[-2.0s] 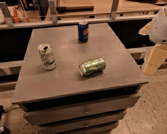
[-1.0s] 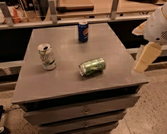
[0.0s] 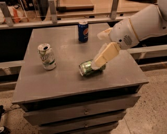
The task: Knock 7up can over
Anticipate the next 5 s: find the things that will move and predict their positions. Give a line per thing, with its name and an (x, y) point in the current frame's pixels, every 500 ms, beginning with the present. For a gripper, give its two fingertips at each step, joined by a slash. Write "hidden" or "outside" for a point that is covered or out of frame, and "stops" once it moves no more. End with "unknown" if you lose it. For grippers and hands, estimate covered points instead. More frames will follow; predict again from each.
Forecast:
white 7up can: (47, 57) (47, 57) (47, 57) (47, 57) (47, 57) (47, 57) (47, 57) (46, 56) (45, 54) (44, 48) (45, 44)
green soda can: (92, 67) (92, 67) (92, 67) (92, 67) (92, 67) (92, 67) (92, 67) (96, 72) (105, 90) hidden hidden
robot gripper: (94, 67)/(98, 36) (85, 68)/(92, 38) (77, 70)/(86, 40) (67, 71)/(79, 42) (56, 70)/(69, 41) (47, 69)/(61, 42) (39, 68)/(55, 43) (35, 65)/(50, 43) (33, 60)/(44, 45) (33, 54)/(41, 39) (37, 51)/(44, 37)

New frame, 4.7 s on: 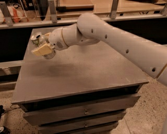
white 7up can: (43, 46) (47, 43) (51, 44) (56, 49) (61, 53) (61, 55) (62, 57) (63, 58) (63, 58) (62, 58) (61, 59)
robot gripper: (33, 52)/(41, 37) (38, 51)/(45, 38) (45, 54)/(50, 41) (52, 60)/(55, 47) (59, 65)/(60, 52) (60, 67)/(60, 53) (61, 69)/(60, 55) (61, 70)/(61, 56) (61, 70)/(61, 56) (61, 70)/(61, 54) (61, 73)/(61, 50)

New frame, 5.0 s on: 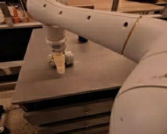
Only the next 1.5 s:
robot gripper: (61, 73)/(61, 50) (61, 74)/(61, 48) (63, 74)/(63, 47) (65, 74)/(65, 46)

